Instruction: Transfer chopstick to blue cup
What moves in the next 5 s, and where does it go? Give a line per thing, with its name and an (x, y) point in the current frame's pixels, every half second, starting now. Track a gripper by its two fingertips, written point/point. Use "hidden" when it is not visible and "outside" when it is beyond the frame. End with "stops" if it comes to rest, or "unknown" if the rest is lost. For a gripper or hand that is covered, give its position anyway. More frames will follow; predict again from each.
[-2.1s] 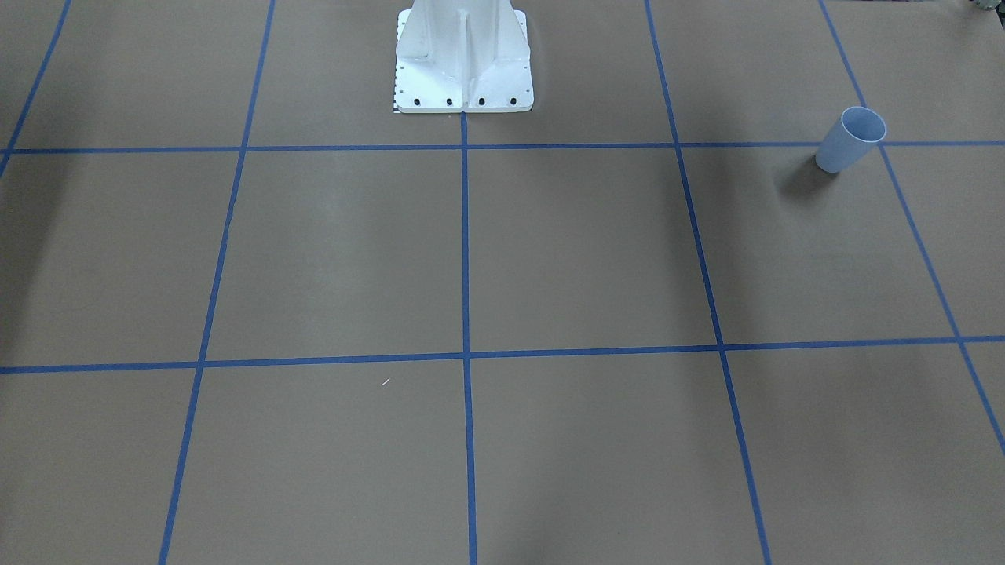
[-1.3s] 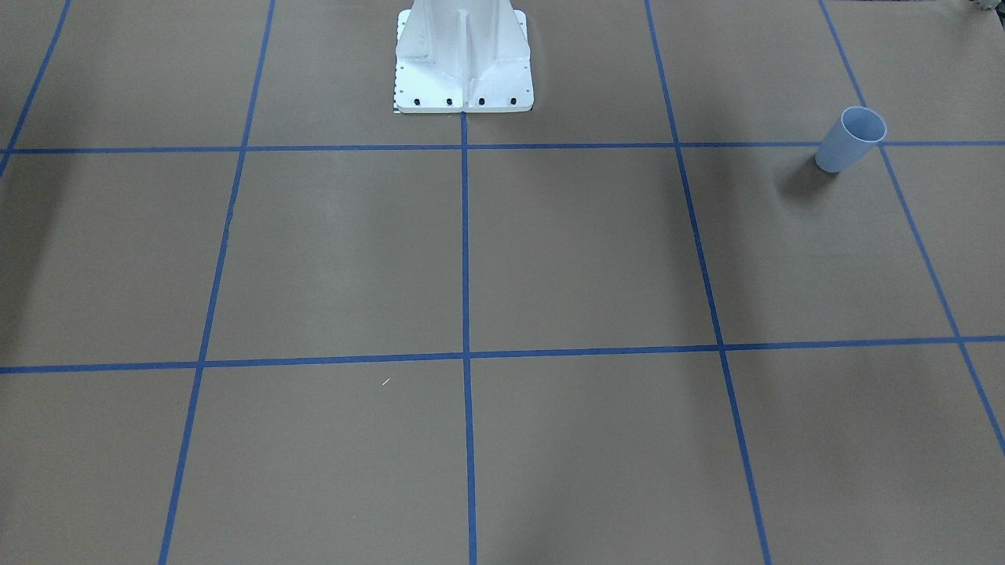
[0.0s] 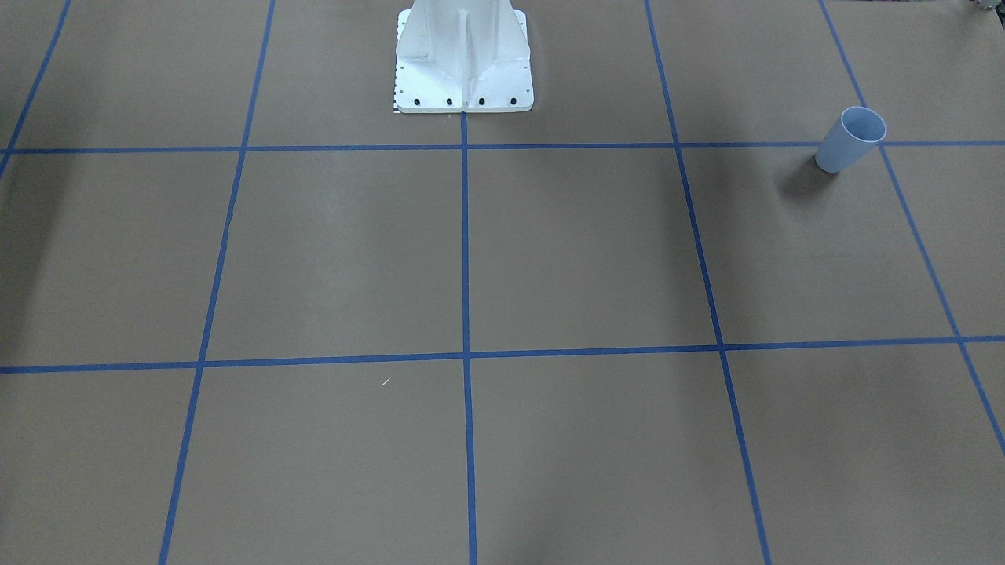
blue cup: (850, 140) (850, 140) (850, 140) (850, 140) (850, 140) (850, 140) (850, 140) (844, 144) (825, 160) (807, 176) (774, 212)
robot's left gripper: outside outside/(996, 203) (984, 167)/(937, 165) (942, 142)/(898, 138) (922, 136)/(879, 130) (910, 136)/(868, 130) (900, 140)/(863, 134) (877, 140)/(875, 140) (865, 130)/(863, 129) (844, 156)/(842, 156) (815, 213)/(813, 213)

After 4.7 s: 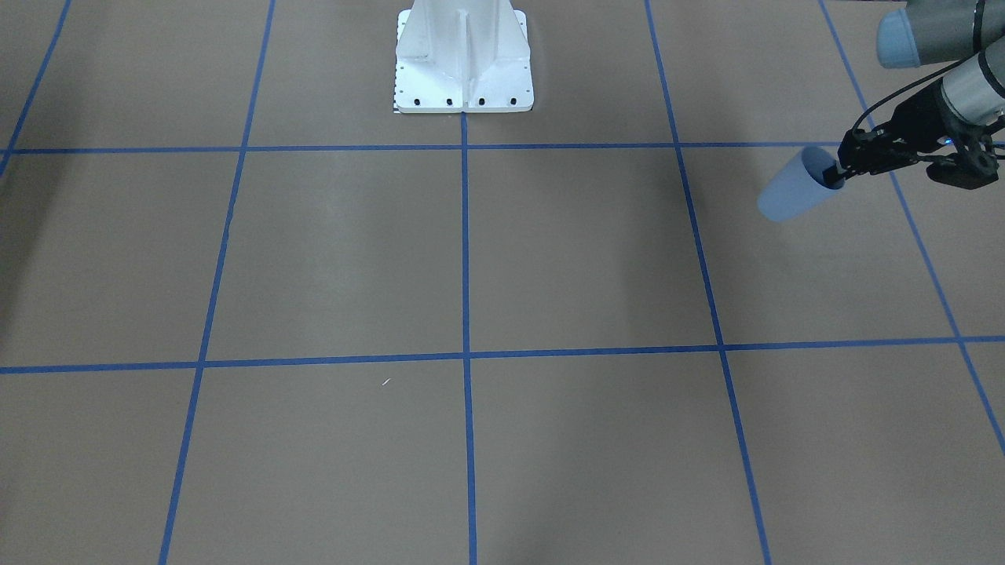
blue cup: (798, 184) (751, 240) (673, 282) (532, 296) (480, 301) stops
robot's left gripper: (832, 183)/(830, 182) (788, 246)/(785, 246) (666, 292)/(663, 293) (535, 299)/(532, 299) (501, 287)/(498, 287) (499, 291)/(496, 291) (500, 290)/(487, 291) (522, 283)/(461, 291) (529, 290)/(464, 298) (541, 282)/(475, 291) (550, 280)/(483, 290)

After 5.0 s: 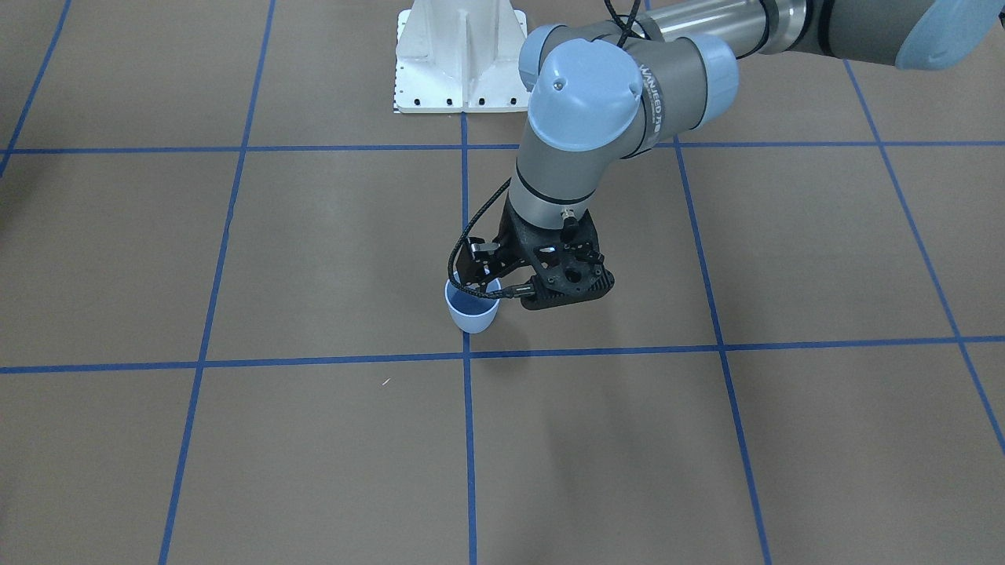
robot's left gripper: (550, 280)/(484, 290) (555, 281)/(490, 292) (558, 282)/(493, 293) (561, 282)/(495, 293) (560, 282)/(496, 293) (559, 281)/(494, 292) (558, 280)/(493, 290) (559, 279)/(494, 289) (558, 279)/(494, 289) (566, 278)/(501, 288) (669, 303)/(597, 302)

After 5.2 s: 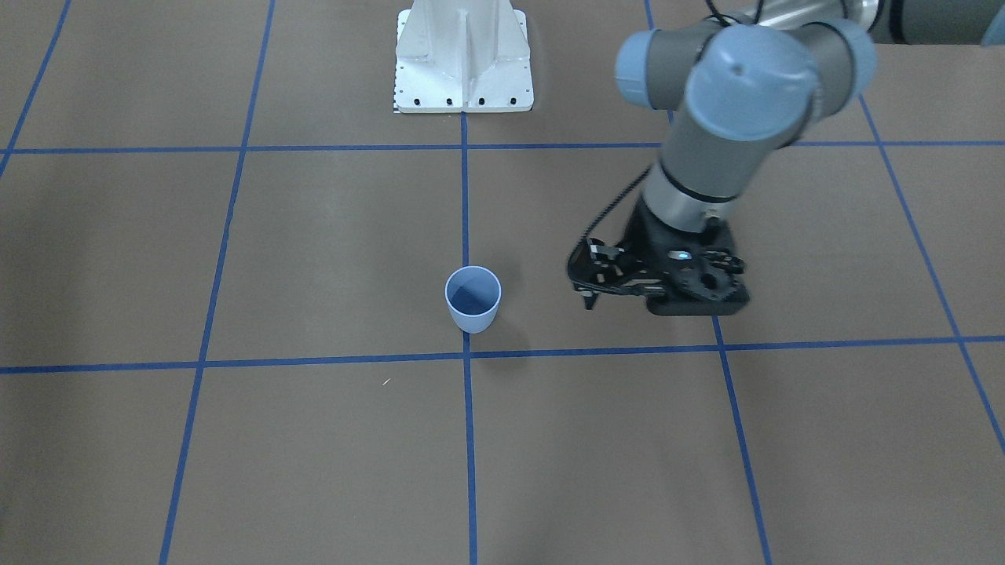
pink chopstick: hidden hidden hidden (407, 248) (436, 265) (461, 279) (464, 283) (466, 289) (465, 299) (463, 310) (463, 312)
robot's left gripper: (749, 322)/(674, 315) (979, 337)/(894, 325) outside/(993, 303) outside/(998, 293) outside/(998, 294) outside/(998, 293) outside/(998, 292) outside/(997, 293) outside/(997, 294) outside/(1000, 294) outside
robot's right gripper: outside (12, 272)/(2, 272) (314, 251)/(305, 252) (401, 246)/(393, 247) (445, 266)/(437, 267) (468, 280)/(460, 281) (470, 278)/(462, 279) (468, 282)/(461, 283) (492, 279)/(445, 288) (404, 255)/(327, 277) (24, 259)/outside

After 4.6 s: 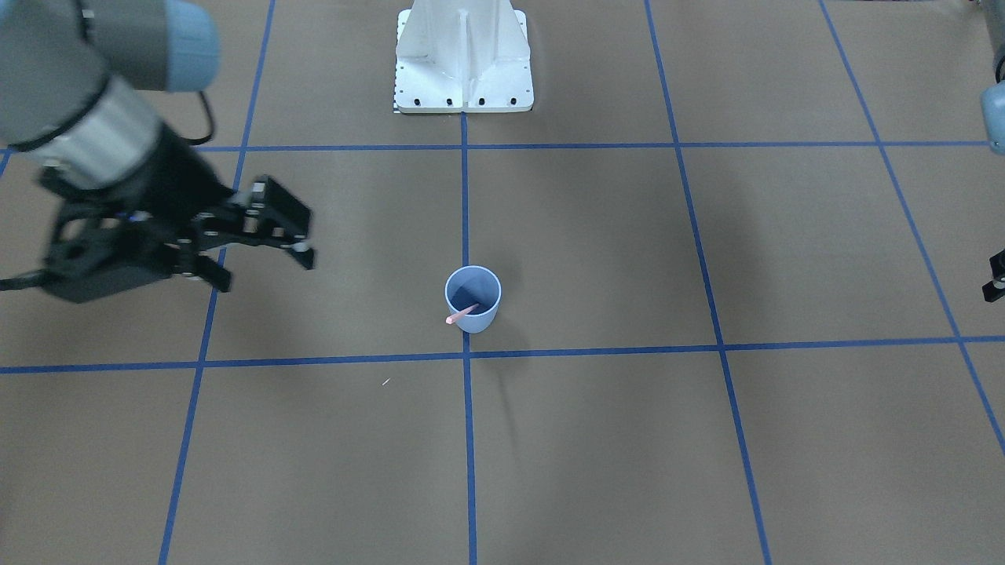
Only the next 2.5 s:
robot's left gripper: outside/(1001, 293) outside outside outside outside outside
robot's right gripper: (326, 256)/(250, 278) outside outside outside outside outside

